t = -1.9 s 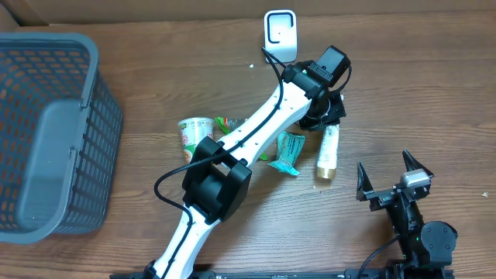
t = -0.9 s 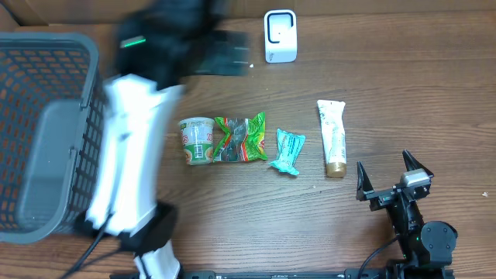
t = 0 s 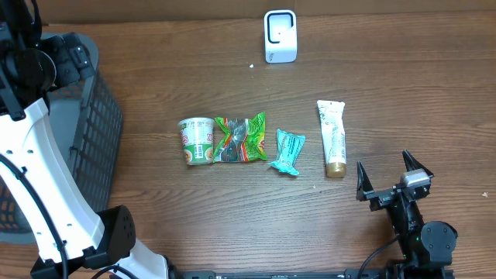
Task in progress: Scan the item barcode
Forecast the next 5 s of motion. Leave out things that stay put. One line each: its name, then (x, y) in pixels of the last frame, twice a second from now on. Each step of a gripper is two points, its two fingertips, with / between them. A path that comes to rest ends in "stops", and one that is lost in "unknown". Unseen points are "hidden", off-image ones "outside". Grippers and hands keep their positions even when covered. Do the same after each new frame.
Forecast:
white tube with gold cap: (333, 138) (333, 138) (333, 138) (333, 138) (333, 138) (333, 138) (333, 138) (333, 138) (336, 138) (347, 142) (355, 148)
robot's right gripper: (359, 162)/(402, 151) (359, 162)/(402, 151) (359, 162)/(402, 151) (359, 162)/(402, 151) (360, 161)/(403, 150) (371, 131)/(419, 113) (343, 98)/(374, 98) (308, 107)/(334, 107) (292, 120)/(312, 120) (332, 120)/(352, 127) (346, 113)/(370, 117)

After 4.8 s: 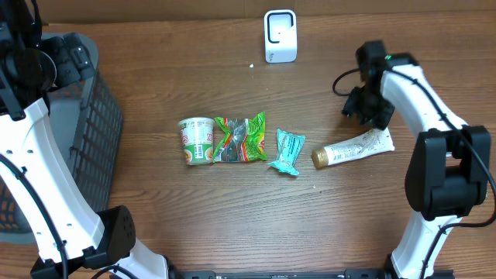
white tube with gold cap: (355, 148) (355, 147) (355, 147) (354, 146) (356, 144) hidden hidden hidden (371, 135) (368, 135) (361, 139)
robot's right gripper: (351, 116)/(373, 124) (318, 140)/(336, 142) (317, 145)/(343, 145) (308, 172)/(333, 172) (301, 144)/(322, 143) (325, 124)/(349, 128) (313, 161)/(328, 162) (331, 123)/(343, 127) (367, 100)/(383, 103) (356, 123)/(369, 122) (345, 135)/(367, 136)

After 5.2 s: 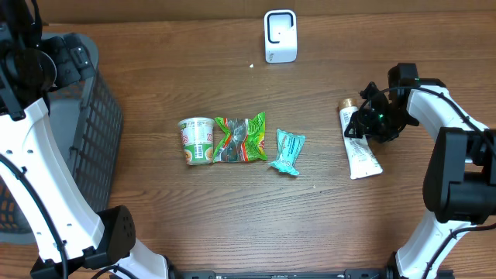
white tube with gold cap: (358, 140) (355, 147) (349, 148) (348, 110) (332, 76) (331, 23) hidden (304, 19) (305, 19) (336, 31) (411, 63)
robot's right gripper: (347, 135)/(363, 136) (347, 145)/(368, 150) (347, 143)/(355, 146) (349, 108)/(352, 108) (321, 80)/(324, 79) (321, 3)/(324, 2) (307, 6)/(309, 4) (303, 23)/(304, 21) (302, 24)/(302, 23) (309, 37)/(309, 36) (412, 57)/(414, 58)

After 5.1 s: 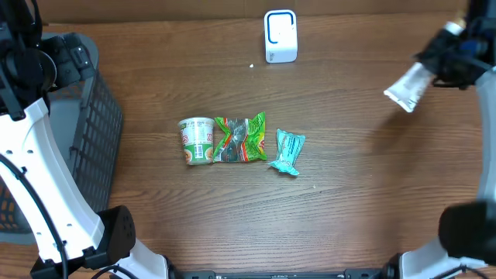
white tube with gold cap: (425, 69) (446, 123) (449, 132) stops
small teal packet: (288, 152) (288, 152) (288, 152) (288, 152) (288, 152) (288, 152) (288, 150) (290, 145) (295, 151) (299, 155) (299, 151)
robot's right gripper: (433, 65)/(435, 66) (458, 120)/(461, 129) (432, 95)/(448, 120) (312, 126)/(336, 132) (262, 170)/(281, 155) (269, 174)/(284, 157) (286, 163)/(297, 152) (289, 150)/(289, 150) (293, 150)/(297, 150) (271, 174)/(286, 170) (323, 140)/(337, 140)

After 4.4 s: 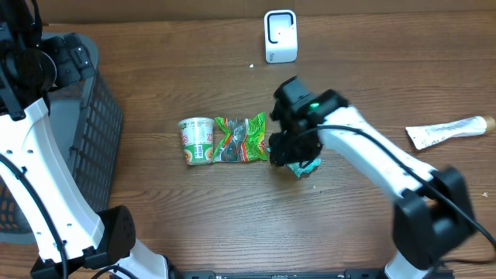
small teal packet: (298, 156) (299, 152) (300, 147) (305, 144) (320, 140) (319, 137) (314, 129) (315, 129) hidden hidden (363, 139)
robot's right gripper: (272, 165)/(287, 162) (313, 156)/(328, 155) (297, 138)/(311, 140) (277, 143)/(291, 145) (307, 133)/(325, 136) (322, 130)/(345, 138) (322, 137)/(333, 139) (332, 131)/(332, 131) (348, 133)/(354, 133) (334, 148)/(354, 138) (354, 136)/(375, 128)

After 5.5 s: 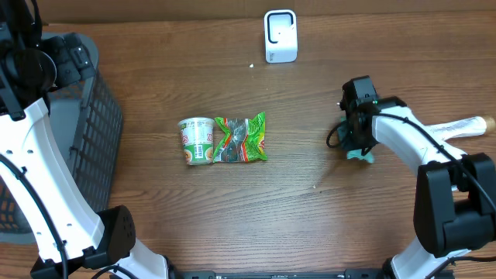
small teal packet: (357, 141) (298, 142) (308, 140) (309, 136) (309, 136) (305, 136) (272, 139) (300, 138) (305, 137) (310, 136) (315, 135)
robot's right gripper: (350, 142)/(354, 141) (295, 143)/(297, 143) (319, 130)/(333, 131) (309, 119)/(325, 115) (294, 126)/(307, 120) (307, 135)/(308, 135) (272, 139)/(272, 138) (302, 135)/(317, 137) (331, 122)/(332, 122) (297, 135)/(297, 135) (304, 131)/(311, 133)

